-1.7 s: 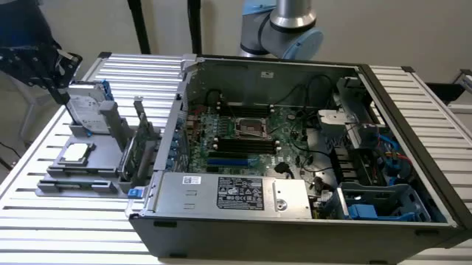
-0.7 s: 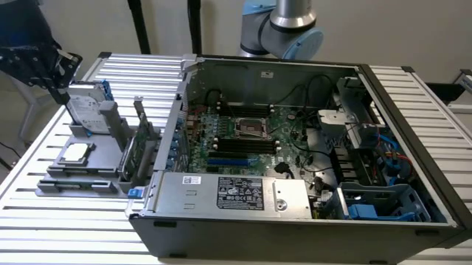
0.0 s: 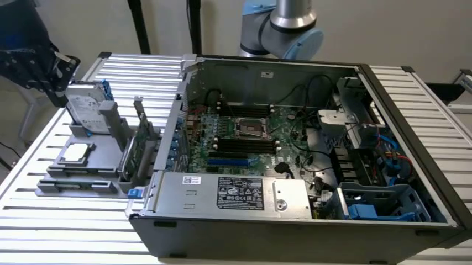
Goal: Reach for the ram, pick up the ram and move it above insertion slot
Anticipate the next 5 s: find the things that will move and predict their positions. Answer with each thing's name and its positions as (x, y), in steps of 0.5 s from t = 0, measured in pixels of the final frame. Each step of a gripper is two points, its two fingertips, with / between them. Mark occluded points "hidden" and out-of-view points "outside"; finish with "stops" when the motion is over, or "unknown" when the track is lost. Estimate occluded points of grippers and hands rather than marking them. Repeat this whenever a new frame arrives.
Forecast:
gripper: (64, 104)/(64, 104) (59, 110)/(59, 110) (55, 118)/(54, 118) (51, 123)/(51, 123) (48, 128)/(48, 128) stops

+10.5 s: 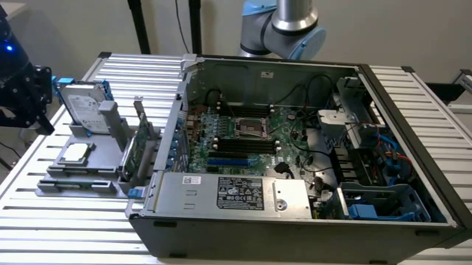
gripper: (49, 133)/(49, 134) (49, 134)/(49, 134) (50, 132)/(48, 136) (54, 129)/(46, 142) (55, 134)/(48, 146) (57, 139)/(50, 151) (58, 143)/(51, 156) (60, 148)/(53, 161) (62, 152)/(55, 164) (64, 155)/(57, 168) (66, 159)/(59, 171)

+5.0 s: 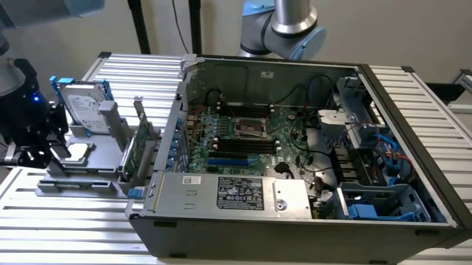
gripper: (66, 159)/(59, 171) (68, 162)/(62, 174) (70, 165)/(64, 178) (72, 168)/(66, 180) (74, 171)/(69, 183) (76, 173)/(71, 186) (78, 176)/(73, 188) (80, 179)/(75, 191) (82, 180)/(77, 193) (82, 181)/(77, 192) (81, 184)/(79, 189)

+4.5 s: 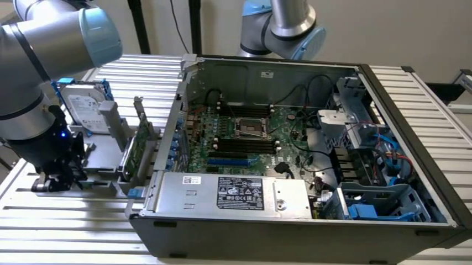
green RAM stick: (75, 185) (75, 185) (75, 185) (75, 185) (75, 185) (75, 185) (74, 185) (71, 181) (66, 175) (61, 169) (62, 161)
gripper: (82, 181)/(77, 192) (81, 184)/(79, 189) (80, 185)/(79, 188) (80, 186)/(79, 187) (80, 186)/(79, 187) (80, 186)/(79, 187) (79, 185)/(79, 187) (77, 183)/(77, 184) (73, 177)/(73, 178) (69, 170)/(68, 171) (66, 163)/(65, 164)

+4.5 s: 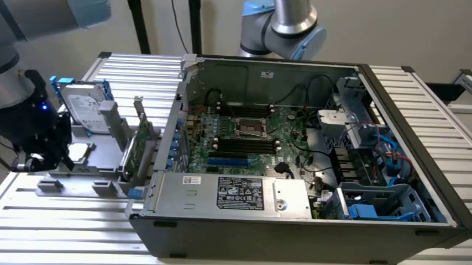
green RAM stick: (61, 169) (62, 161) (62, 153) (62, 145) (63, 138) (72, 133) (82, 128) (91, 123) (101, 119) (114, 117) (128, 116)
gripper: (69, 170)/(68, 171) (66, 163)/(65, 164) (67, 155)/(66, 157) (68, 147)/(68, 148) (73, 138)/(72, 139) (82, 130)/(81, 132) (92, 125)/(91, 126) (102, 120)/(101, 122) (114, 118)/(114, 119) (129, 117)/(129, 118) (144, 116)/(143, 117)

